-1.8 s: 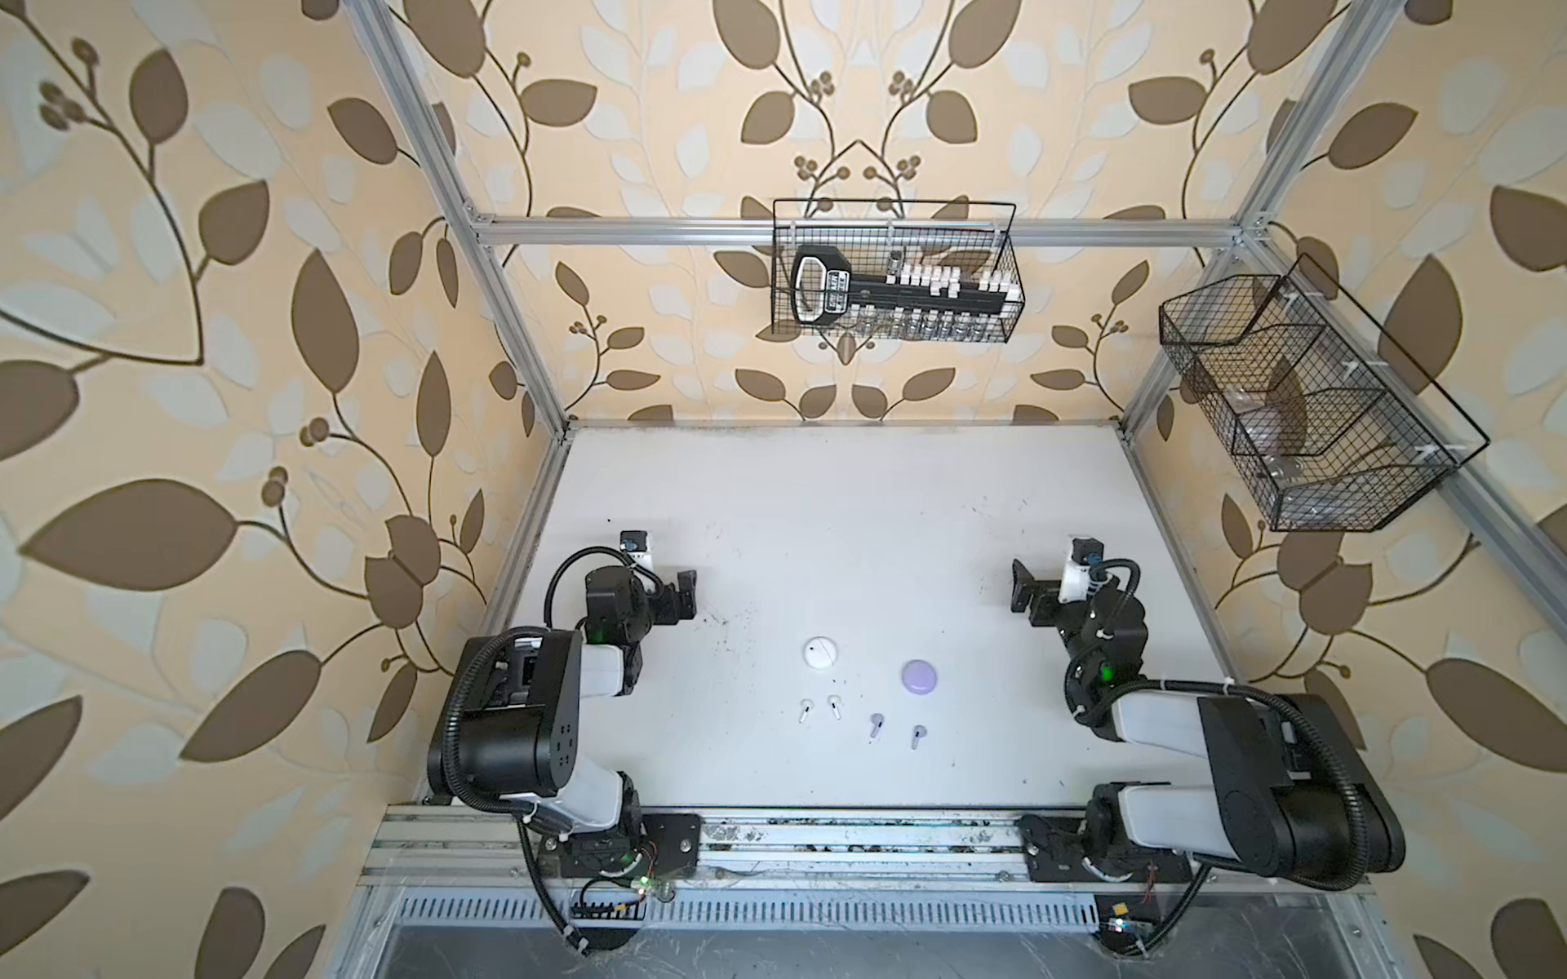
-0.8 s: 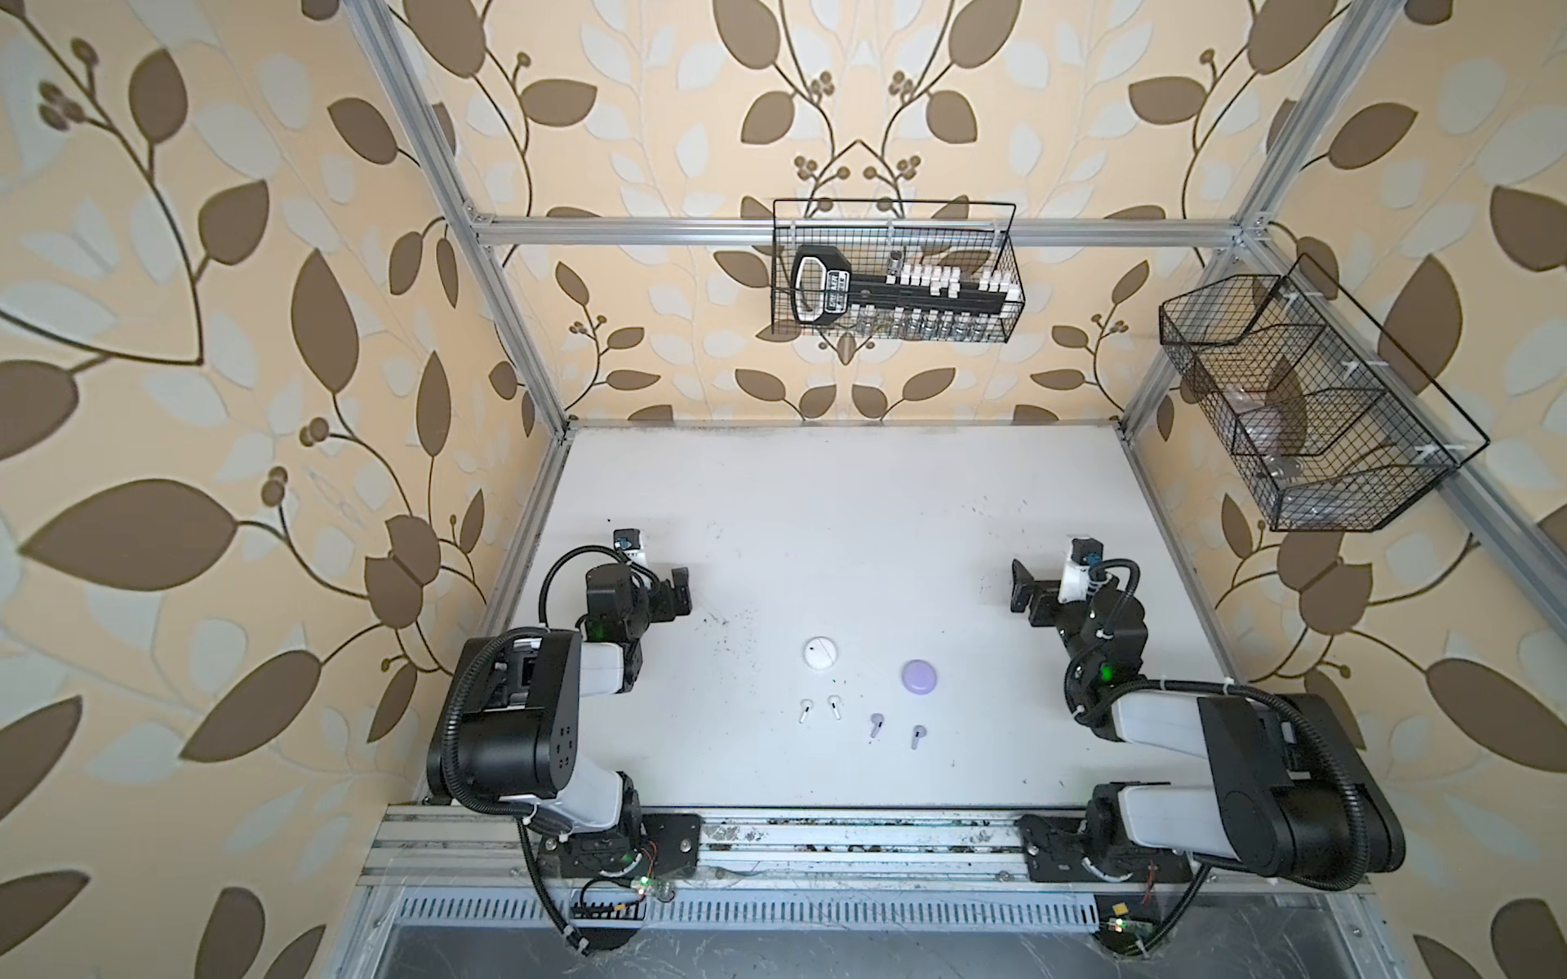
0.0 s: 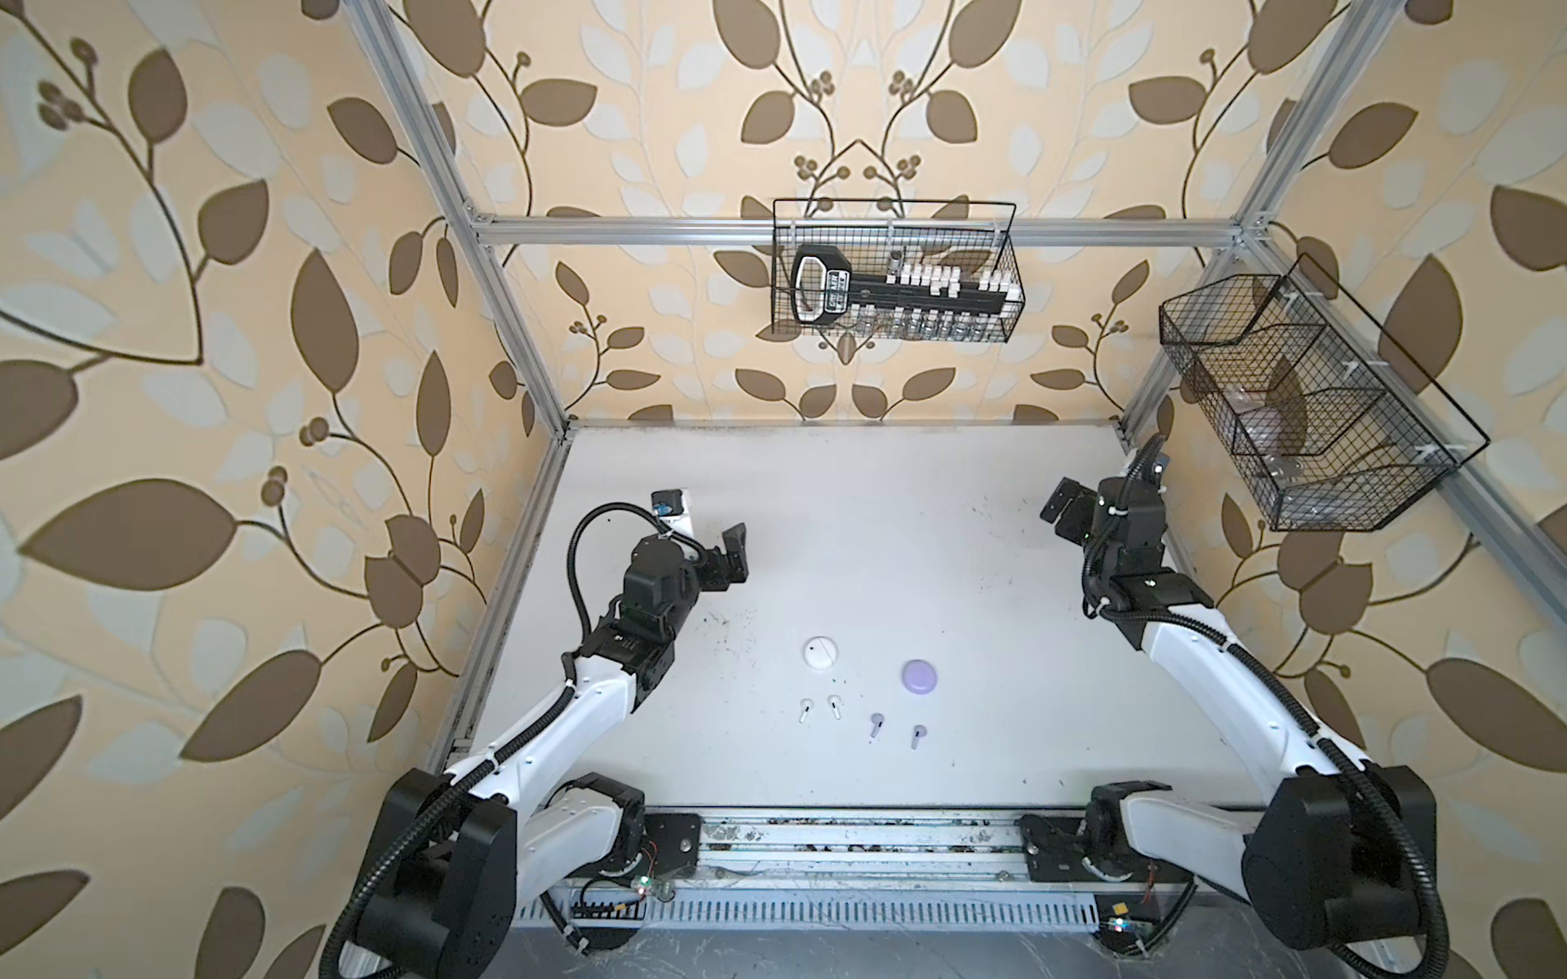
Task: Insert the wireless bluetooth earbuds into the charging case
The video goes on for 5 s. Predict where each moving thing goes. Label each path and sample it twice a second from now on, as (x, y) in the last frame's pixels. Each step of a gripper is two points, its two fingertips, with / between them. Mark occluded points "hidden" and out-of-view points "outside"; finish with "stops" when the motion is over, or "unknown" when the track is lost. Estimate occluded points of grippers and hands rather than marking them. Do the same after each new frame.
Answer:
left gripper: (742, 524)/(727, 541) (788, 554)/(773, 573) (835, 584)/(819, 605) (881, 614)/(864, 636) (868, 603)/(853, 626) (856, 595)/(841, 620) (849, 595)/(834, 622) (847, 593)/(832, 620) (847, 592)/(832, 619) (854, 595)/(839, 621) (866, 600)/(850, 624)
right gripper: (1065, 477)/(1041, 516) (1015, 522)/(1000, 563) (966, 567)/(959, 609) (916, 612)/(918, 656) (905, 634)/(905, 681) (901, 653)/(897, 700) (908, 660)/(903, 701) (915, 661)/(909, 696) (918, 661)/(911, 693) (921, 657)/(910, 683) (926, 650)/(909, 667)

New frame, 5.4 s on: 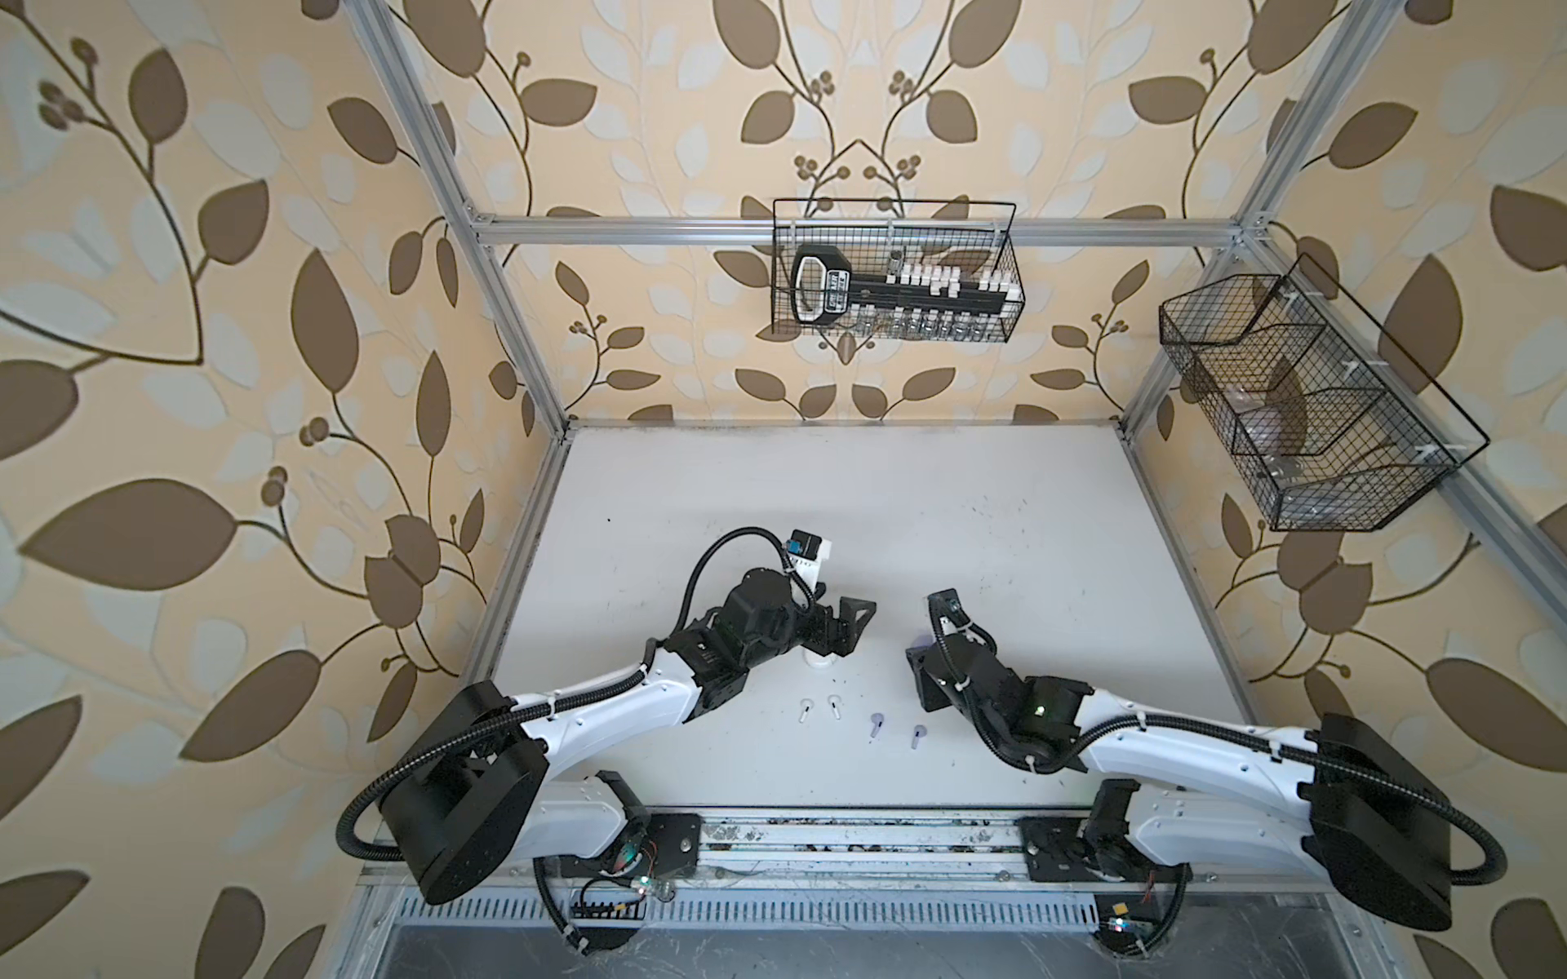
purple round charging case: (925, 653) (935, 649) (927, 653) (908, 658) (899, 657) (899, 656) (900, 655) (902, 652) (901, 663) (896, 695) (895, 697)
left gripper: (877, 605)/(859, 627) (899, 618)/(886, 632) (910, 640)/(898, 650) (909, 652)/(895, 663) (908, 653)/(895, 664) (908, 653)/(899, 662) (909, 653)/(902, 660) (916, 647)/(908, 654) (916, 644)/(909, 652) (897, 650)/(892, 658) (872, 637)/(862, 655)
right gripper: (930, 644)/(908, 653) (939, 645)/(914, 653) (934, 649)/(907, 658) (916, 651)/(889, 664) (907, 649)/(881, 664) (906, 649)/(881, 663) (907, 647)/(881, 662) (922, 652)/(894, 659) (951, 660)/(927, 658) (969, 654)/(957, 665) (927, 667)/(921, 694)

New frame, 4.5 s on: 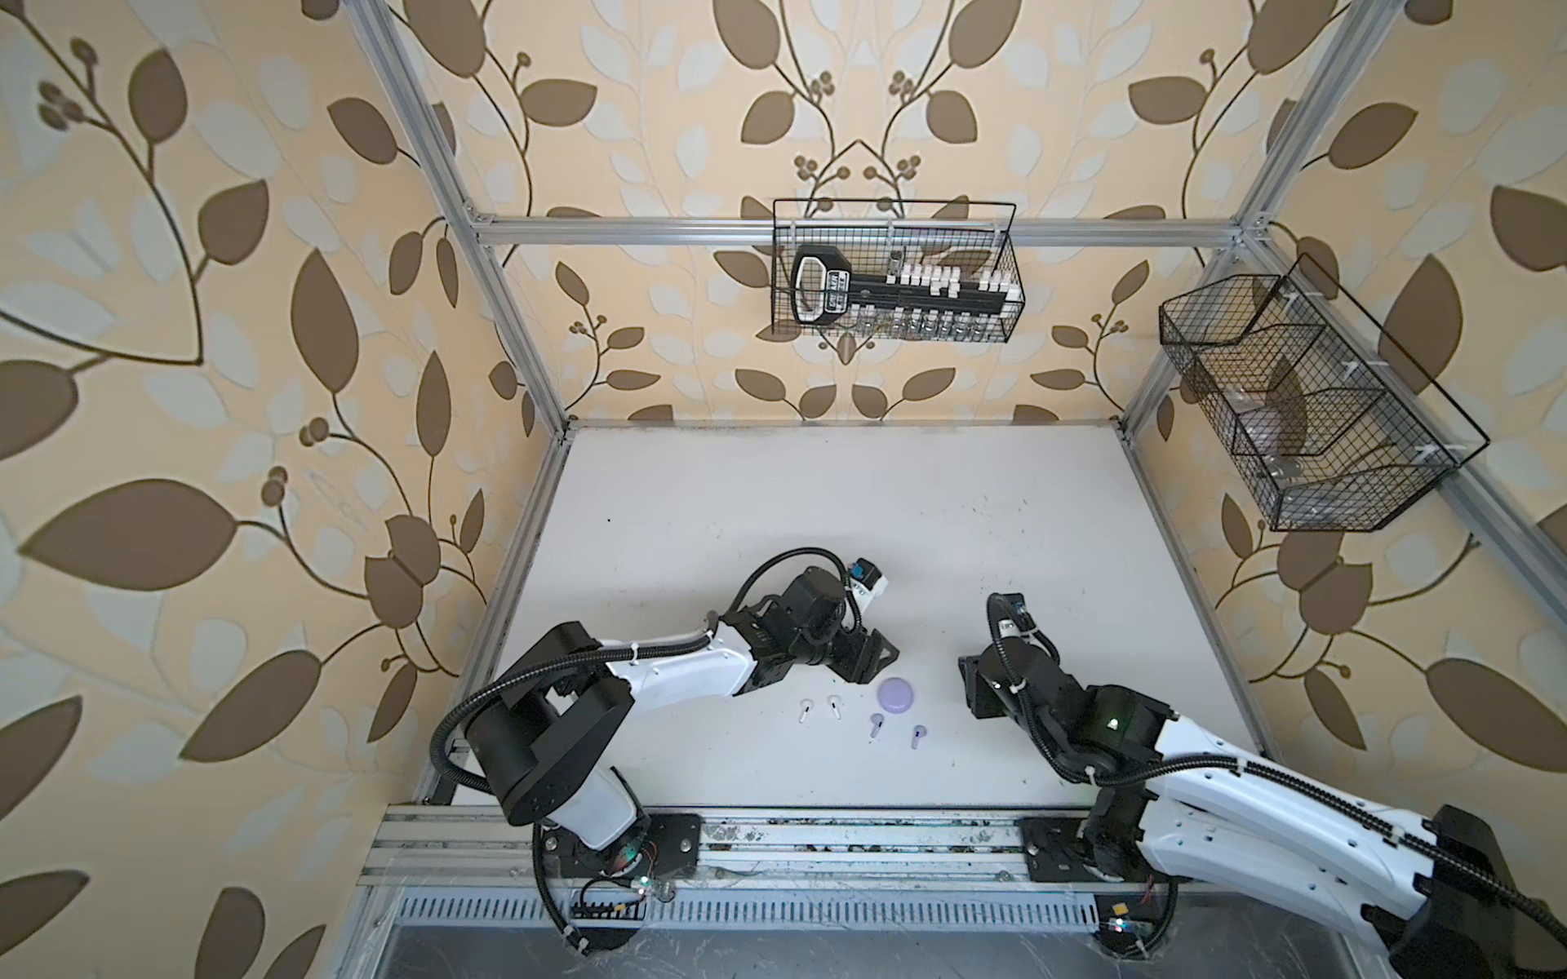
left gripper: (899, 651)/(894, 658) (874, 637)/(864, 656) (854, 627)/(840, 654) stops
right gripper: (972, 653)/(960, 663) (930, 666)/(923, 692) (894, 676)/(891, 715) (892, 675)/(888, 710) (904, 666)/(901, 698) (924, 659)/(919, 692) (926, 663)/(921, 698) (907, 652)/(904, 690) (891, 637)/(889, 677) (881, 627)/(881, 668) (886, 646)/(884, 685)

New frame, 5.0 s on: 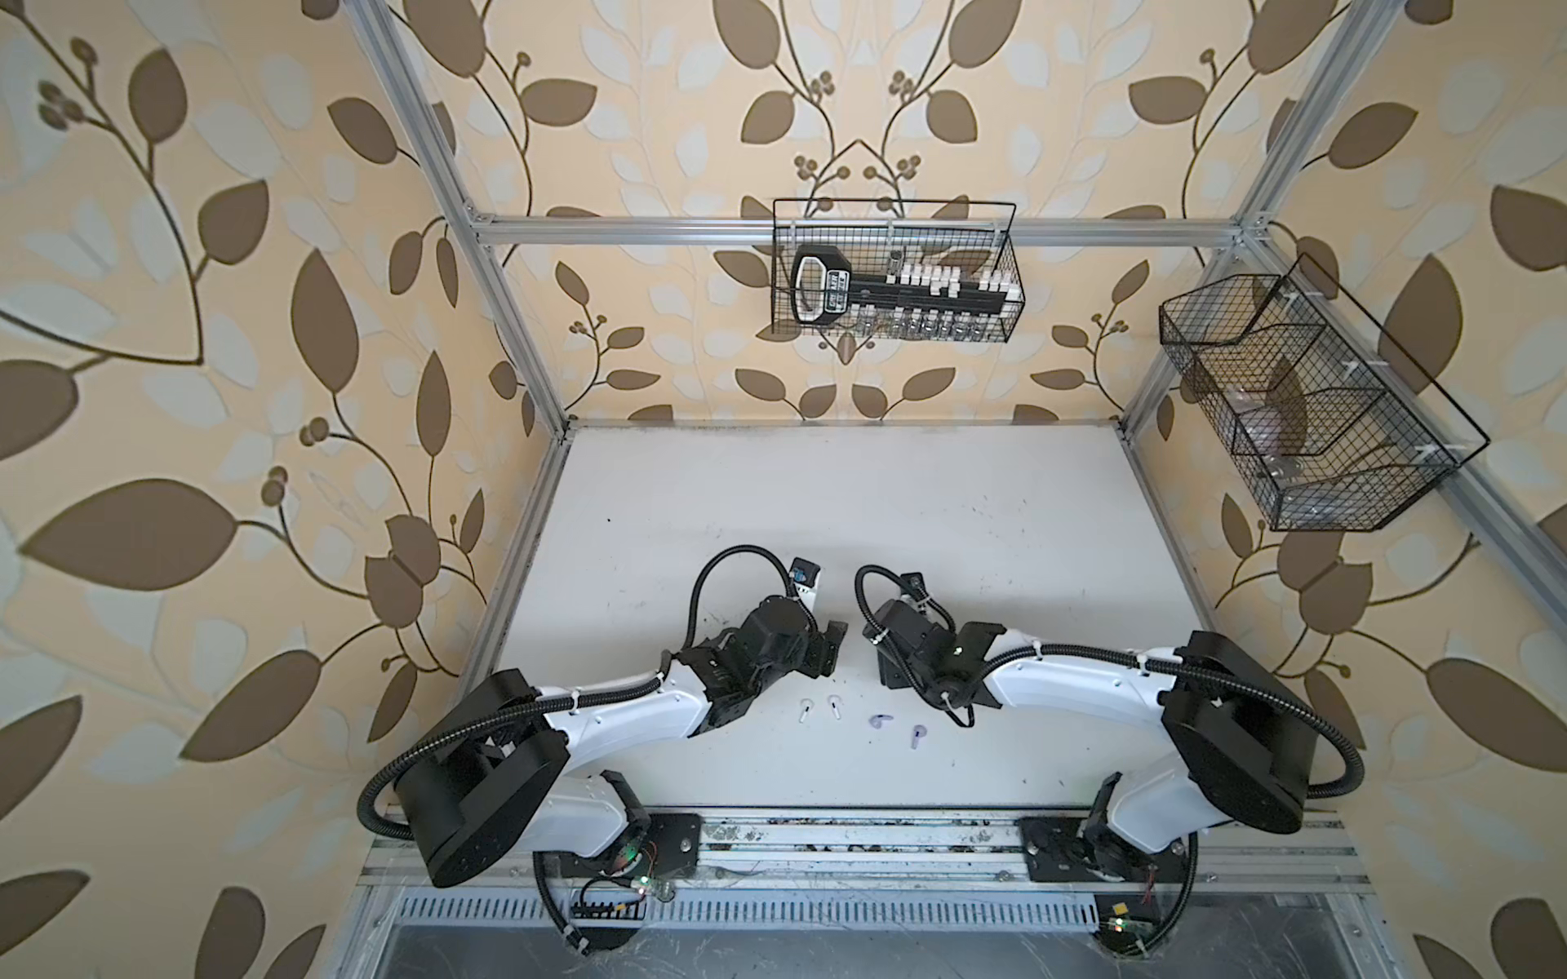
left gripper: (847, 624)/(832, 653) (847, 624)/(832, 653) (847, 624)/(832, 653) (847, 623)/(833, 653) (863, 625)/(850, 650) (900, 636)/(885, 653) (914, 655)/(899, 669) stops
right gripper: (886, 646)/(884, 685) (891, 654)/(887, 690) (894, 658)/(888, 692) (895, 655)/(881, 678) (899, 652)/(877, 663) (907, 654)/(882, 669) (912, 659)/(885, 671) stops

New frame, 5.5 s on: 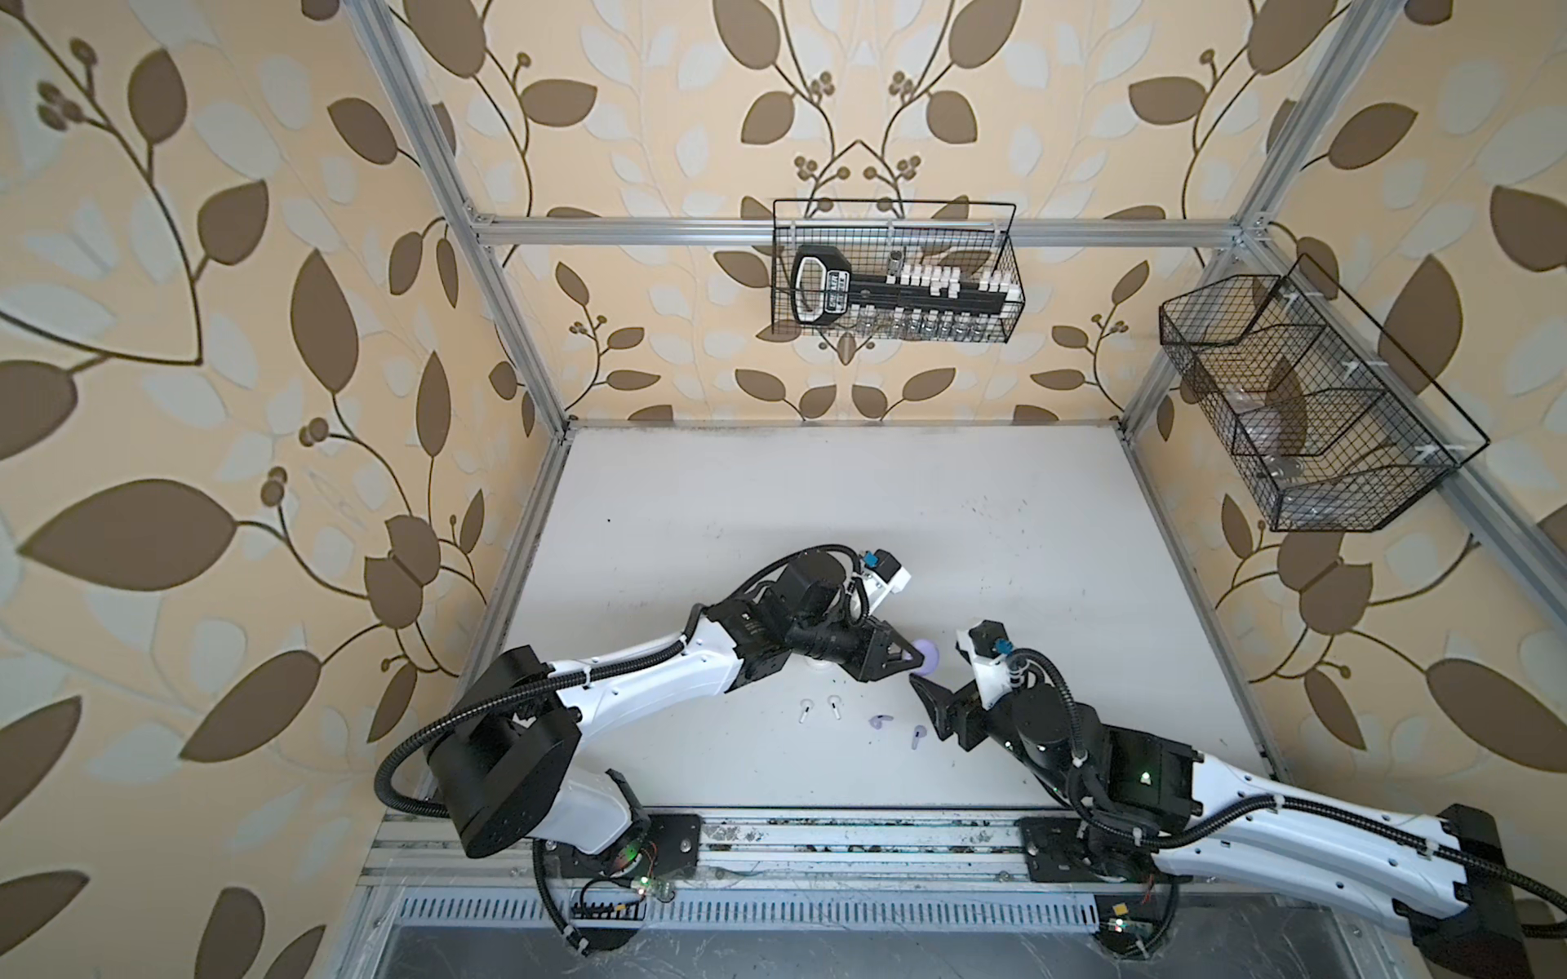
purple round charging case: (921, 656) (912, 655) (909, 649) (926, 628) (930, 619) (933, 614) (935, 619) (939, 623) (936, 634) (930, 641) (925, 642)
left gripper: (925, 656)/(918, 666) (917, 656)/(911, 664) (914, 652)/(909, 659) (928, 630)/(923, 638) (930, 621)/(925, 629) (933, 617)/(928, 624) (935, 624)/(930, 631) (929, 628)/(930, 645) (924, 639)/(928, 662) stops
right gripper: (938, 678)/(908, 676) (943, 659)/(926, 662) (948, 644)/(939, 652) (950, 643)/(936, 655) (949, 631)/(939, 646) (952, 622)/(940, 639) (945, 617)/(933, 629) (947, 621)/(939, 631) (946, 631)/(936, 641) (938, 638)/(928, 648) (933, 640)/(924, 649)

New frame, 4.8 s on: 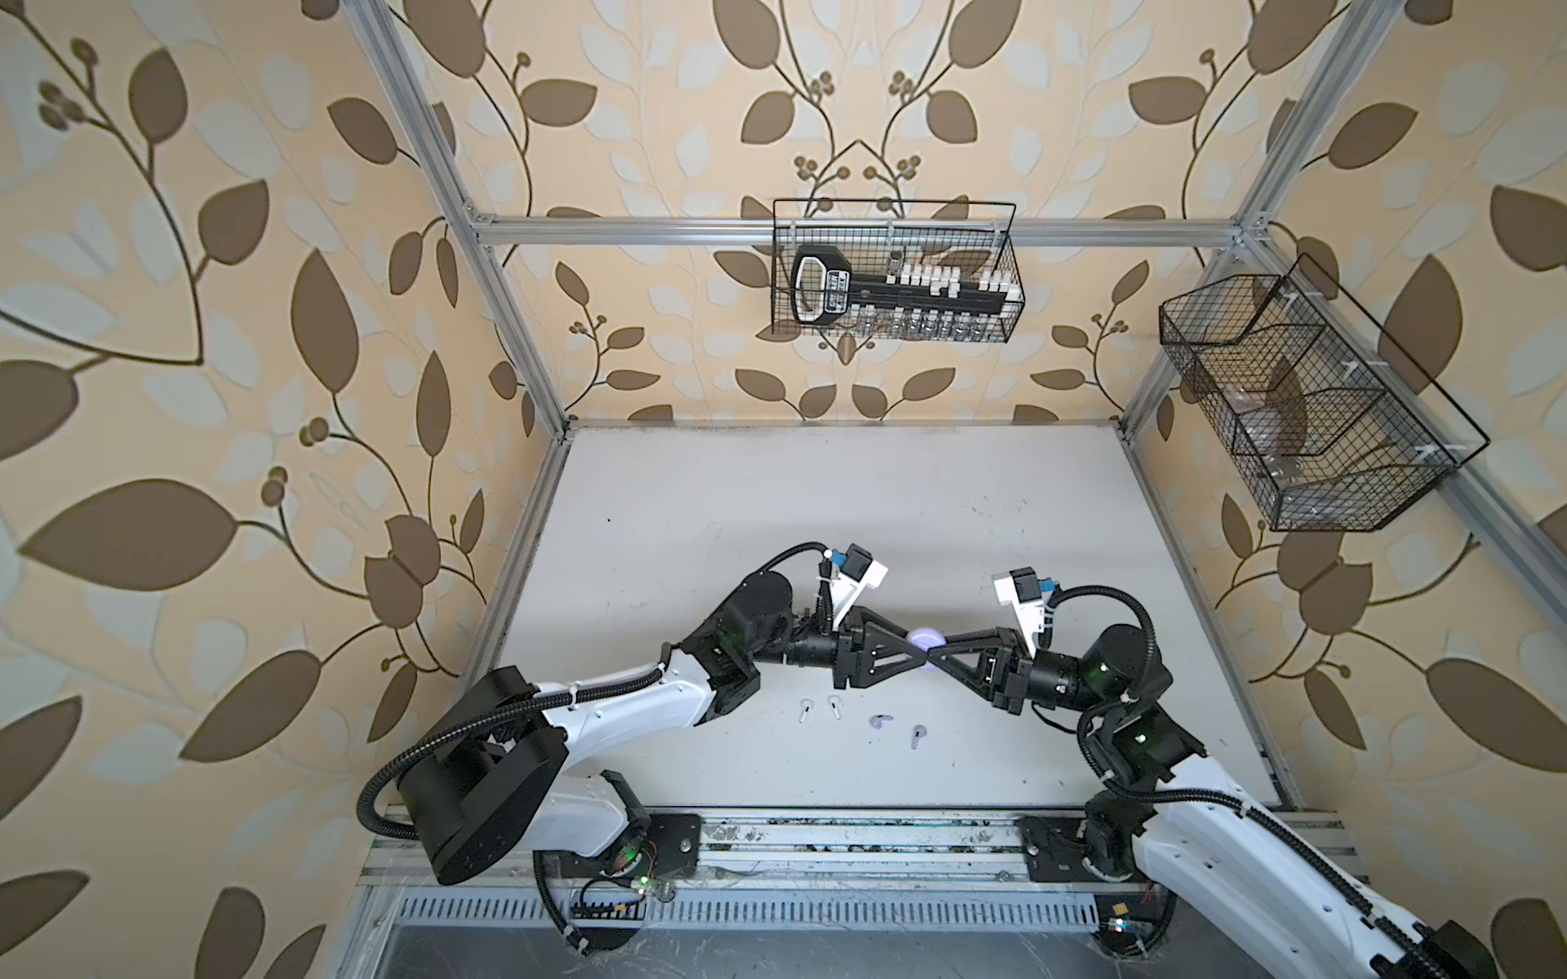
right gripper: (933, 641)/(923, 651) (933, 639)/(925, 646) (933, 641)/(925, 649) (933, 641)/(925, 649) (933, 641)/(925, 649) (951, 631)/(942, 647) (965, 633)/(953, 644) (963, 653)/(951, 663) (941, 665)/(932, 673) (926, 651)/(918, 661) (915, 654)/(908, 662)

